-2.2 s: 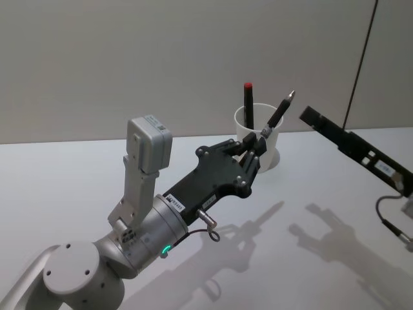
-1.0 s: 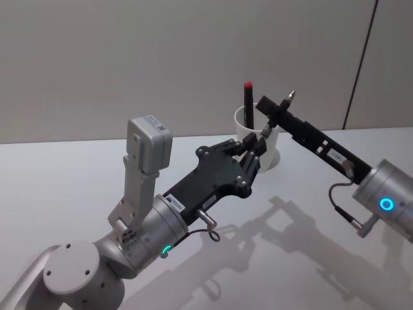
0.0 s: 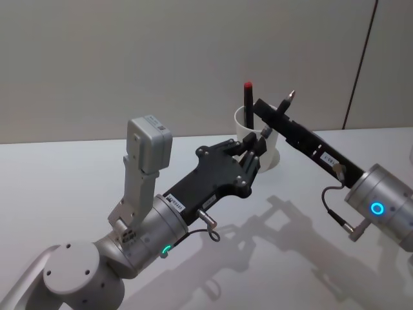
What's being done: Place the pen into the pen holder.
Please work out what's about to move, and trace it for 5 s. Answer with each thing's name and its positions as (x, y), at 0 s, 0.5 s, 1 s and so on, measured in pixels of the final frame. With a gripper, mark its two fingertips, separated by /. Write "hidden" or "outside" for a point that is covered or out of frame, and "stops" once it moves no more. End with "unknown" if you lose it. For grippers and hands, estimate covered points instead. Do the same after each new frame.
black pen with silver tip: (267, 132) (267, 132) (267, 132) (267, 132) (267, 132) (267, 132) (267, 132) (267, 132) (269, 130) (280, 123) (291, 109)
robot's left gripper: (256, 140)/(263, 144) (256, 140)/(263, 144) (256, 140)/(263, 144) (256, 140)/(263, 144) (256, 140)/(263, 144) (256, 140)/(263, 144) (256, 140)/(263, 144) (254, 137)/(267, 146) (246, 130)/(278, 152) (241, 128)/(282, 155) (241, 128)/(282, 155)
robot's right gripper: (257, 103)/(277, 113) (252, 99)/(272, 109) (247, 98)/(268, 108) (252, 98)/(273, 109) (257, 98)/(275, 108) (262, 101)/(272, 106) (267, 104)/(270, 106) (268, 104)/(271, 106) (268, 104)/(270, 106) (283, 93)/(286, 95) (299, 74)/(304, 74)

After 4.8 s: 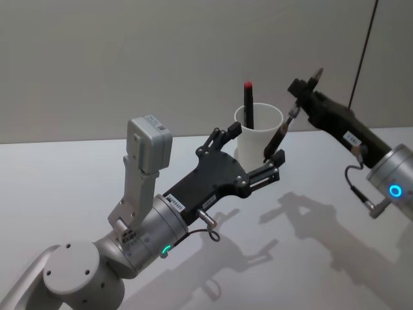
black pen with silver tip: (292, 115) (289, 99) (286, 83) (279, 75) (266, 100) (261, 117) (263, 122) stops
robot's left gripper: (241, 128)/(282, 155) (241, 128)/(282, 155) (241, 128)/(282, 155) (241, 128)/(282, 155) (241, 128)/(282, 155) (241, 128)/(282, 155) (241, 128)/(282, 155) (241, 128)/(282, 155) (226, 125)/(267, 150) (193, 116)/(234, 138) (172, 109)/(213, 131)
robot's right gripper: (295, 83)/(299, 83) (298, 60)/(303, 59) (283, 48)/(289, 45) (270, 50)/(276, 47) (255, 64)/(261, 61) (243, 73)/(259, 64) (234, 80)/(266, 61) (247, 81)/(284, 62) (258, 91)/(296, 72) (279, 110)/(319, 93) (300, 128)/(342, 113)

